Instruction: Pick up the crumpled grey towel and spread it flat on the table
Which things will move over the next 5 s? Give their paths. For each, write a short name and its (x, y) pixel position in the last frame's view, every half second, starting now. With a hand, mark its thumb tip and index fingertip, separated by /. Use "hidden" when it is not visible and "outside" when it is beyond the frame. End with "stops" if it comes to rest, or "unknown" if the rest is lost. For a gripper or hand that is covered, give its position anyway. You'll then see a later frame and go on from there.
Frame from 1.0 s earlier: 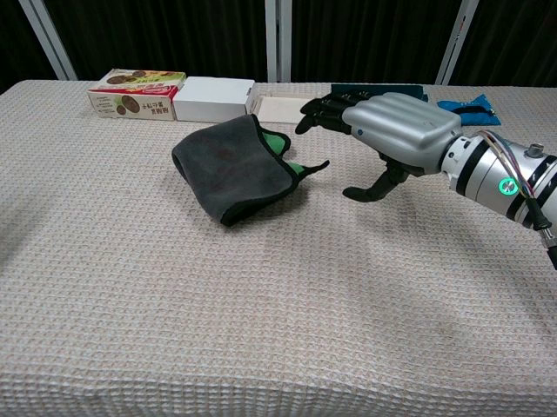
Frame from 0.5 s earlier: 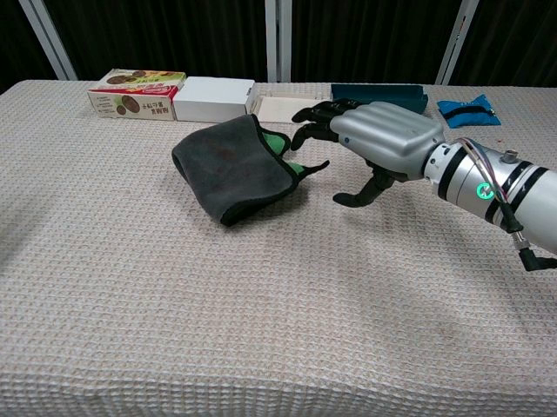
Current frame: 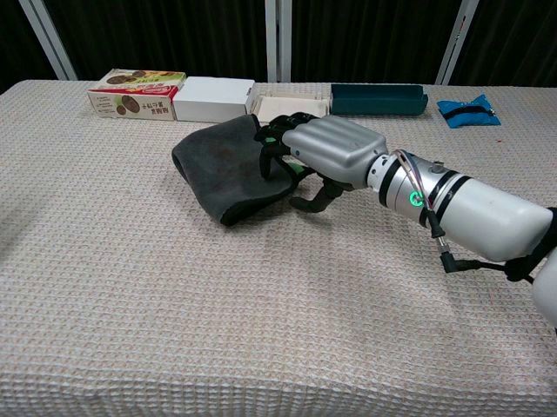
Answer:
grey and green towel: (237, 169) (237, 169) (237, 165) (239, 138) (252, 96) (253, 79) (235, 86) (222, 90) (215, 91) (218, 93) (222, 88)
left robot hand: outside outside outside (109, 179)/(124, 123) (166, 162)/(173, 118) (189, 145)/(187, 117) (204, 135)/(191, 122) (204, 142)/(184, 131) (189, 141)/(177, 140) (171, 146)/(157, 140) (145, 125)/(132, 113)
right robot hand: (291, 202)/(265, 176) (289, 192)/(277, 182) (267, 137)/(260, 129) (263, 50)/(258, 39) outside outside outside outside outside outside outside

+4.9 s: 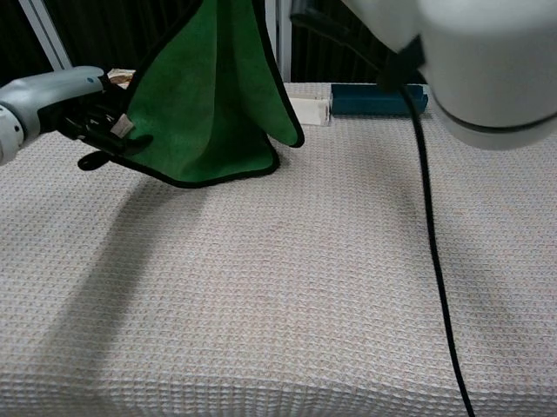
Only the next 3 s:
grey and green towel: (220, 94) (223, 66) (213, 57) (220, 125) (226, 181) (228, 213) (223, 233)
left robot hand: (152, 138)/(138, 127) (124, 87)/(114, 72) outside outside (80, 207)/(83, 193) (87, 263)/(91, 245) (77, 304)/(94, 278)
right robot hand: outside outside outside outside (356, 169)/(349, 160) (367, 250)/(358, 238) (370, 321)/(346, 295)

